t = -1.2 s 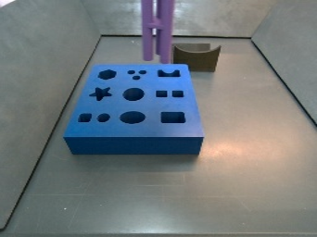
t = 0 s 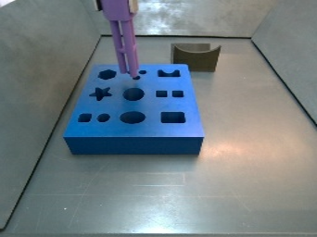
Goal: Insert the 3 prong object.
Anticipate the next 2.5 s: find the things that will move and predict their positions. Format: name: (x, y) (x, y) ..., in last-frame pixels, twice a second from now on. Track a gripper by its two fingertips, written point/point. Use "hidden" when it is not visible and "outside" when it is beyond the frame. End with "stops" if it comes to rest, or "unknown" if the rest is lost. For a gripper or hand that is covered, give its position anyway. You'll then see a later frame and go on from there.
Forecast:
purple three-prong peg: (122, 29) (130, 35) (133, 35) (133, 35) (130, 40) (127, 46)
blue block with shaped holes: (136, 105) (136, 105) (136, 105) (135, 105) (132, 105) (129, 104)
robot gripper: (99, 10)/(133, 12) (109, 17)/(138, 22) (114, 17)/(139, 23) (115, 16)/(137, 23) (113, 21)/(133, 29) (111, 26)/(131, 35)

